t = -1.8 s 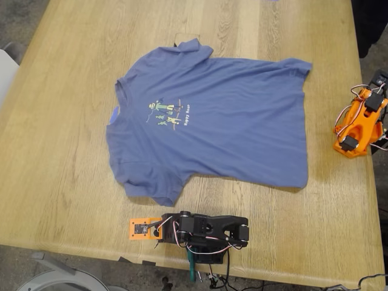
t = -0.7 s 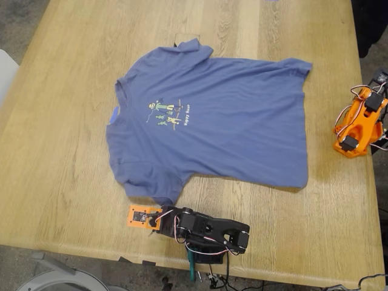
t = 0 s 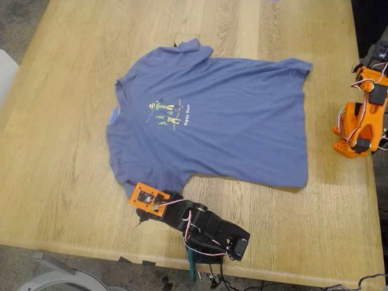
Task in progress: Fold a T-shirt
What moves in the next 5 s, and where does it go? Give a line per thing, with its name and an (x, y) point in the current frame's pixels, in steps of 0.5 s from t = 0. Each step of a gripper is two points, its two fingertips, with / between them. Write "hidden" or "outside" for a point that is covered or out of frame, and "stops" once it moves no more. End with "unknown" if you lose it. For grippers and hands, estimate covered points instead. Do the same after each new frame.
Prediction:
blue printed T-shirt: (207, 121) (207, 121) (207, 121) (207, 121) (207, 121) (207, 121) (207, 121) (207, 121) (207, 121) (209, 120) (214, 117)
left gripper: (141, 220)/(139, 212) (140, 211)/(137, 202) (126, 175)/(124, 167) (112, 155)/(111, 148) (114, 135)/(114, 128) (112, 147)/(111, 141) (114, 142)/(115, 136) (118, 137)/(120, 130) (128, 133)/(129, 128) (142, 128)/(144, 124) (163, 122)/(165, 119)
right gripper: (354, 70)/(358, 66) (343, 54)/(348, 47) (294, 59)/(304, 49) (246, 94)/(249, 81) (224, 107)/(227, 95) (215, 111)/(217, 98) (214, 125)/(216, 111) (213, 138)/(215, 123) (208, 141)/(211, 126) (206, 138)/(209, 125) (207, 125)/(209, 118)

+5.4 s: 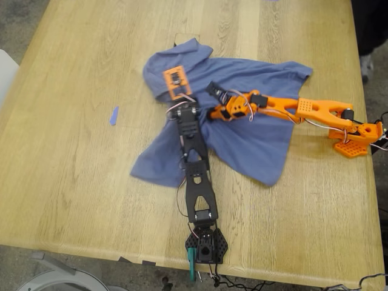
blue printed T-shirt: (218, 115) (240, 107) (241, 107) (241, 107) (241, 107) (241, 107) (241, 106) (241, 105) (238, 101) (233, 96) (234, 94)
left gripper: (180, 117)/(181, 115) (238, 117)/(240, 115) (261, 128)/(264, 126) (263, 136)/(269, 133) (255, 134)/(270, 130) (249, 127)/(265, 125) (250, 126)/(260, 125) (251, 126)/(255, 125) (239, 117)/(243, 117) (225, 107)/(228, 107) (220, 101)/(223, 100)
right gripper: (209, 116)/(210, 112) (232, 84)/(233, 81) (233, 84)/(235, 81) (233, 85)/(235, 82) (233, 85)/(235, 82) (234, 85)/(235, 82) (234, 85)/(236, 82) (235, 84)/(236, 81) (240, 75)/(241, 72) (246, 64)/(246, 61) (252, 50)/(253, 45)

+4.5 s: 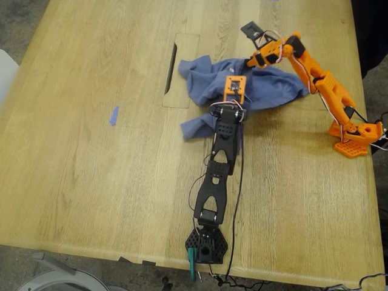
blue printed T-shirt: (233, 96) (234, 94) (235, 92) (238, 89) (254, 88) (283, 105) (306, 117) (305, 114) (310, 100) (297, 100) (313, 108)
left gripper: (225, 107)/(228, 107) (220, 101)/(223, 100) (215, 94)/(218, 94) (212, 88)/(216, 88) (227, 86)/(231, 86) (259, 100)/(263, 102) (285, 121)/(288, 123) (288, 123)/(292, 126) (279, 110)/(283, 112) (258, 93)/(262, 95) (276, 110)/(279, 113)
right gripper: (246, 64)/(246, 61) (252, 50)/(253, 45) (259, 35)/(260, 29) (269, 21)/(271, 15) (294, 20)/(297, 13) (327, 32)/(330, 25) (348, 43)/(351, 35) (348, 41)/(351, 33) (362, 27)/(366, 19) (366, 22)/(370, 15) (368, 35)/(372, 28)

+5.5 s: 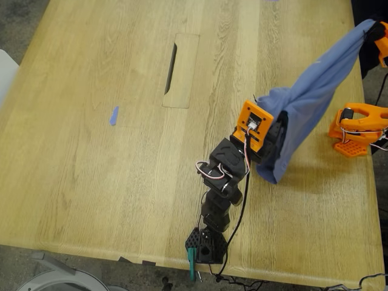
blue printed T-shirt: (305, 105) (303, 109) (275, 116) (261, 118) (247, 121) (239, 118) (234, 113) (228, 109) (229, 110) (234, 115) (237, 121)
left gripper: (269, 103)/(272, 105) (264, 102)/(267, 105) (250, 95)/(253, 96) (224, 98)/(227, 98) (198, 101)/(202, 101) (186, 99)/(189, 98) (180, 95)/(183, 95) (174, 92)/(177, 91) (182, 96)/(185, 95) (198, 105)/(201, 105) (210, 121)/(213, 121)
right gripper: (367, 33)/(371, 25) (366, 36)/(369, 28) (323, 58)/(326, 51) (296, 60)/(298, 54) (268, 63)/(270, 57) (252, 60)/(254, 55) (243, 56)/(244, 51) (233, 51)/(235, 47) (244, 50)/(244, 47) (266, 57)/(266, 53) (282, 81)/(280, 77)

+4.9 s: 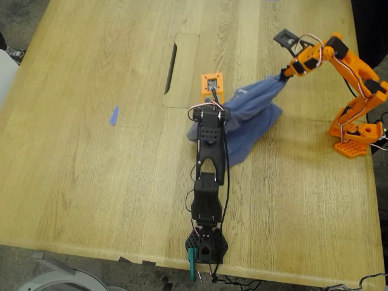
blue printed T-shirt: (237, 120) (236, 125) (235, 129) (236, 133) stops
left gripper: (209, 118)/(212, 118) (213, 137)/(216, 137) (222, 152)/(226, 152) (211, 153)/(231, 153) (219, 138)/(233, 141) (228, 130)/(233, 130) (218, 142)/(223, 142) (216, 144)/(221, 144) (224, 134)/(229, 135) (204, 138)/(209, 138) (168, 143)/(172, 141)
right gripper: (281, 78)/(280, 74) (283, 95)/(281, 92) (285, 106)/(283, 102) (284, 107)/(283, 102) (282, 98)/(280, 93) (254, 109)/(252, 104) (262, 108)/(260, 104) (261, 105)/(260, 101) (246, 112)/(245, 108) (265, 99)/(263, 95) (290, 65)/(290, 60)

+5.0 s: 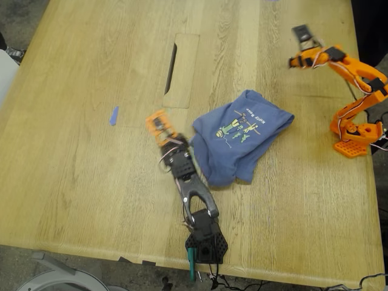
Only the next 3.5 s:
left gripper: (168, 143)/(172, 141) (163, 181)/(165, 178) (159, 219)/(159, 214) (157, 242)/(157, 237) (161, 244)/(160, 239) stops
right gripper: (290, 65)/(290, 60) (319, 76)/(319, 71) (347, 86)/(349, 83) (363, 93)/(366, 90) (363, 94)/(365, 91) (364, 95)/(366, 92) stops

